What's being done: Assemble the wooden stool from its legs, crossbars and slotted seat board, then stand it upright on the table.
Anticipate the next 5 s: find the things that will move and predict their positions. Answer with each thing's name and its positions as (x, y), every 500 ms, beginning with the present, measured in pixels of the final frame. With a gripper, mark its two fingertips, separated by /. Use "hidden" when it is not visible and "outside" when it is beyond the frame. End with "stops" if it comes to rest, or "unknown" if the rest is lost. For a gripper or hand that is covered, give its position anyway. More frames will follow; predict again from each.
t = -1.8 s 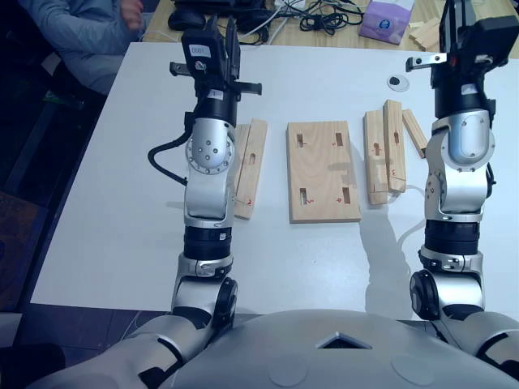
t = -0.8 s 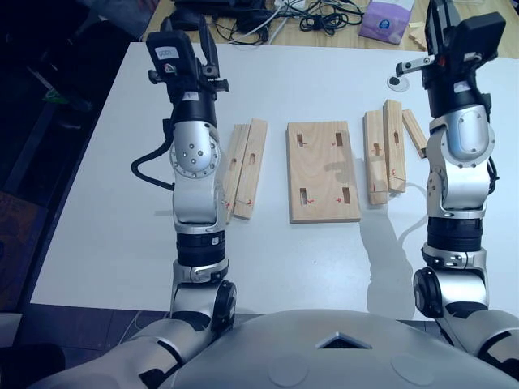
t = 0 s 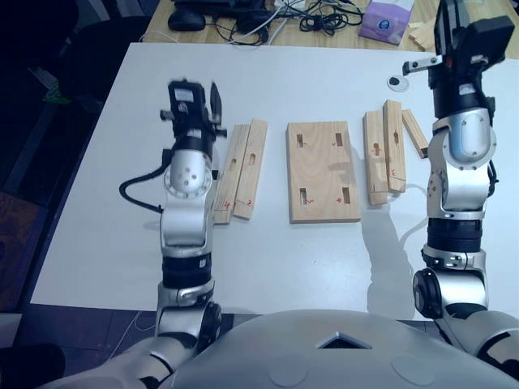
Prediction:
short wooden crossbar with black tip: (208, 200) (208, 200) (208, 201) (208, 201) (215, 182) (242, 85) (267, 29) (288, 33) (307, 34) (322, 34) (334, 31)
wooden leg marked 2: (251, 169) (251, 169) (251, 169) (252, 170) (254, 170) (265, 167) (272, 166) stops
wooden leg marked 4: (232, 174) (232, 174) (233, 176) (234, 177) (237, 177) (247, 176) (254, 175) stops
left gripper: (184, 79)/(213, 81) (187, 169)/(209, 165) (191, 186)/(212, 184) (197, 199)/(215, 200) (207, 180)/(222, 181) (235, 86)/(249, 82) (259, 28)/(272, 20) (279, 24)/(290, 16) (299, 20)/(311, 12) (315, 17)/(327, 8) (324, 17)/(336, 7)
right gripper: (444, 0)/(457, 0) (461, 35)/(466, 34) (461, 35)/(466, 34) (461, 36)/(466, 35) (455, 41)/(461, 40) (425, 32)/(432, 32) (378, 41)/(390, 34) (321, 72)/(341, 54) (308, 86)/(325, 65) (316, 78)/(335, 56) (329, 61)/(348, 45)

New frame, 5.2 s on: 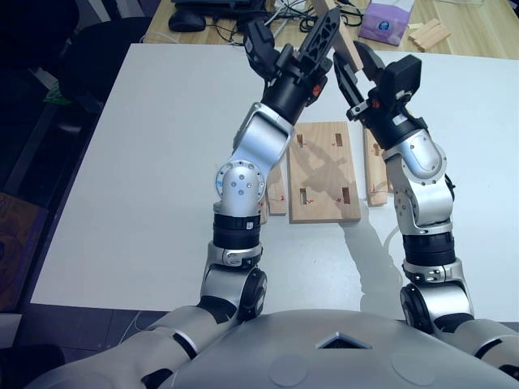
short wooden crossbar with black tip: (337, 29) (334, 26) (410, 11) (341, 68) (331, 84) (327, 95) (335, 95) (344, 79) (351, 55) (353, 32) (340, 13)
left gripper: (325, 18)/(338, 8) (321, 14)/(334, 4) (312, 15)/(343, 11) (320, 120)/(318, 89) (317, 104)/(314, 80) (316, 100)/(314, 82) (319, 100)/(320, 83) (326, 88)/(326, 72) (333, 70)/(330, 56) (336, 49)/(330, 38) (324, 21)/(316, 11)
right gripper: (335, 52)/(354, 41) (334, 49)/(353, 43) (399, 0)/(417, 0) (363, 76)/(362, 62) (349, 90)/(347, 77) (344, 100)/(341, 87) (350, 102)/(351, 74) (348, 85)/(365, 50) (340, 59)/(377, 26) (333, 33)/(383, 8) (335, 9)/(370, 10)

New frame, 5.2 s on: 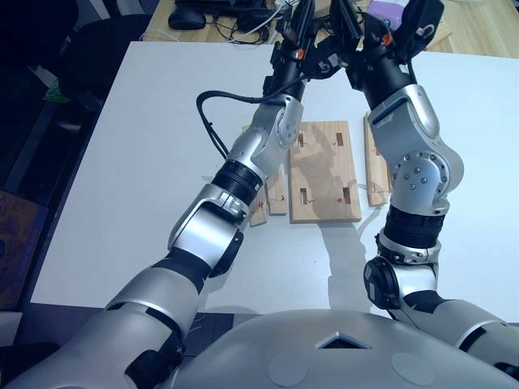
short wooden crossbar with black tip: (335, 5) (346, 2) (348, 2) (350, 1) hidden (453, 79) (446, 109) (436, 111) (436, 113) (429, 116) (428, 111)
left gripper: (319, 10)/(311, 0) (330, 6)/(324, 0) (337, 8)/(326, 0) (338, 22)/(319, 8) (303, 75)/(270, 41) (272, 97)/(227, 66) (263, 115)/(217, 88) (268, 108)/(223, 79) stops
right gripper: (336, 0)/(364, 11) (357, 0)/(375, 0) (362, 0)/(378, 0) (367, 0)/(381, 0) outside (468, 52)/(487, 52) (460, 87)/(479, 89) (449, 92)/(465, 97) (450, 95)/(466, 99) (443, 97)/(459, 101) (443, 92)/(459, 96)

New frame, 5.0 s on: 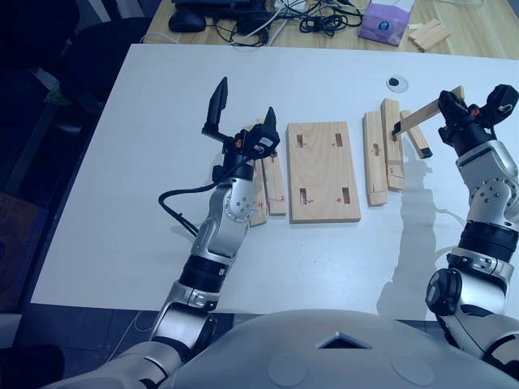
short wooden crossbar with black tip: (428, 111) (427, 113) (427, 117) (423, 118) (424, 116) (420, 118) (417, 120) (419, 120) (422, 120) (420, 122) (415, 123)
right gripper: (443, 92)/(459, 96) (440, 95)/(457, 99) (440, 98)/(456, 102) (437, 100)/(453, 104) (438, 98)/(454, 102) (430, 99)/(447, 102) (422, 103)/(440, 106) (427, 89)/(448, 91) (420, 75)/(446, 75) (406, 72)/(434, 72) (397, 76)/(425, 76)

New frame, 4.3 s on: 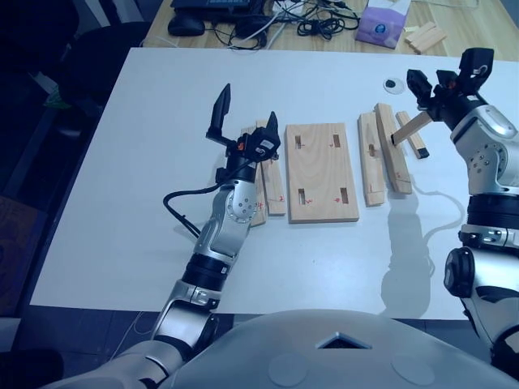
short wooden crossbar with black tip: (423, 122) (417, 122) (411, 123) (410, 123) (410, 122) (412, 121) (408, 121) (418, 105) (418, 72) (396, 79) (386, 88)
wooden leg marked 3: (393, 148) (392, 148) (390, 148) (391, 147) (391, 147) (392, 147) (392, 147) (401, 130) (390, 99) (361, 105) (351, 111)
left gripper: (273, 111)/(230, 83) (274, 112)/(231, 83) (275, 113)/(232, 84) (275, 116)/(233, 87) (276, 119)/(233, 91) (278, 120)/(238, 91) (280, 118)/(239, 89) (284, 112)/(242, 81) (254, 105)/(293, 94) (309, 92)/(328, 68) (307, 92)/(323, 73)
right gripper: (410, 70)/(438, 70) (400, 74)/(429, 74) (391, 78)/(419, 78) (395, 99)/(425, 97) (403, 125)/(434, 120) (393, 130)/(423, 125) (408, 115)/(423, 116) (421, 100)/(435, 101) (421, 66)/(442, 68) (399, 73)/(422, 72) (389, 83)/(414, 82)

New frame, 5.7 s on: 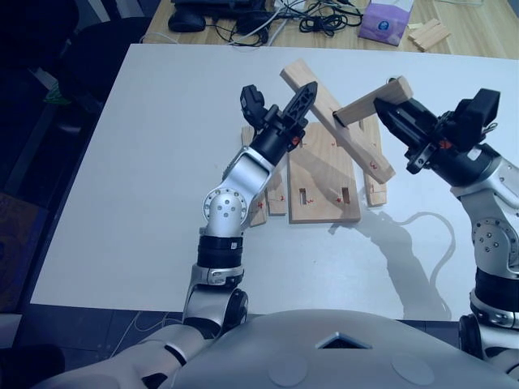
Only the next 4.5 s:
short wooden crossbar with black tip: (373, 102) (362, 107) (347, 110) (337, 111) (321, 109) (299, 104) (299, 98) (311, 98) (318, 102) (304, 108)
wooden leg marked 3: (337, 120) (321, 116) (300, 109) (287, 103) (274, 98) (253, 99) (252, 103) (264, 105) (272, 105) (262, 101)
wooden leg marked 1: (373, 158) (373, 158) (373, 158) (373, 158) (374, 158) (378, 161) (385, 164) stops
slotted wooden seat board: (322, 172) (322, 172) (322, 172) (317, 161) (312, 143) (314, 138) (317, 137) (321, 136) (320, 136) (300, 132)
left gripper: (305, 92)/(316, 82) (291, 86)/(306, 76) (271, 76)/(290, 66) (258, 68)/(281, 59) (248, 63)/(271, 56) (227, 68)/(247, 59) (221, 76)/(239, 64) (234, 78)/(251, 66) (245, 74)/(263, 65) (244, 69)/(262, 64)
right gripper: (375, 99)/(401, 96) (364, 145)/(388, 141) (350, 211)/(359, 201) (326, 224)/(327, 216) (317, 190)/(319, 186) (364, 182)/(367, 179) (413, 166)/(417, 163) (424, 136)/(429, 134) (424, 126)/(428, 124) (424, 129)/(429, 127)

